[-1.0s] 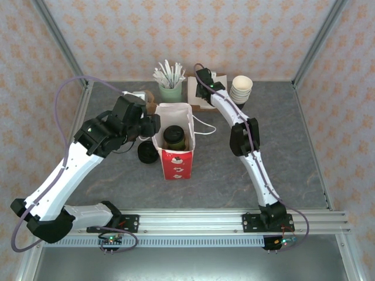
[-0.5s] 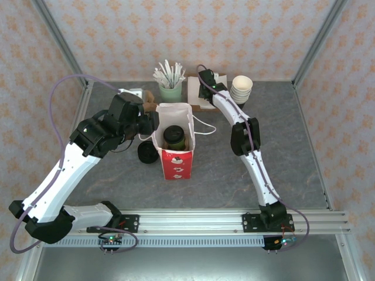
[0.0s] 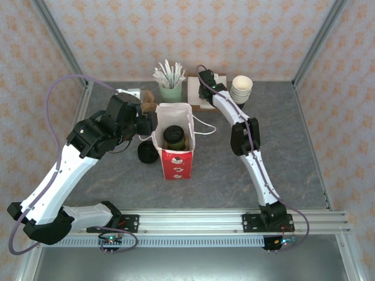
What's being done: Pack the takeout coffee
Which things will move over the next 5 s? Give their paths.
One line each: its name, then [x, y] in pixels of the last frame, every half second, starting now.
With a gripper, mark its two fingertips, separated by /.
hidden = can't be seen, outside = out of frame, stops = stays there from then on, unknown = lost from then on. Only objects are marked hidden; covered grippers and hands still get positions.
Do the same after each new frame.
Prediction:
white paper napkin: [207, 91] [206, 90] [205, 78] [204, 50] [182, 86] [167, 109] [165, 119] [171, 125] [173, 127] [176, 132] [176, 134]
robot's left gripper: [139, 117]/[153, 117] [138, 117]/[152, 117] [137, 117]/[151, 117] [139, 119]/[155, 119] [126, 125]/[143, 124] [117, 129]/[133, 126] [115, 130]/[131, 128] [114, 131]/[130, 128] stops
robot's right gripper: [205, 93]/[211, 94] [206, 91]/[209, 91] [208, 75]/[208, 75] [210, 50]/[210, 51] [195, 85]/[195, 86] [179, 108]/[179, 109] [176, 119]/[176, 119] [184, 129]/[184, 129] [181, 132]/[182, 132] [173, 123]/[183, 124] [168, 122]/[177, 123]

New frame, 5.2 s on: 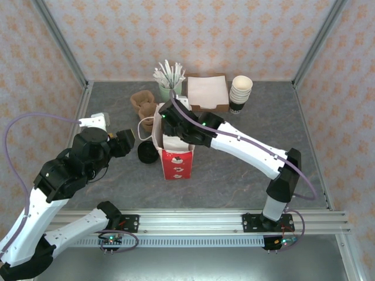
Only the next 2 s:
robot's left gripper: [113, 135]/[130, 131] [105, 130]/[130, 126] [98, 136]/[124, 132] [90, 149]/[112, 141] [106, 137]/[127, 133]
robot's right gripper: [166, 123]/[175, 123] [211, 97]/[229, 100] [256, 126]/[280, 134] [268, 133]/[288, 143] [255, 131]/[275, 136]

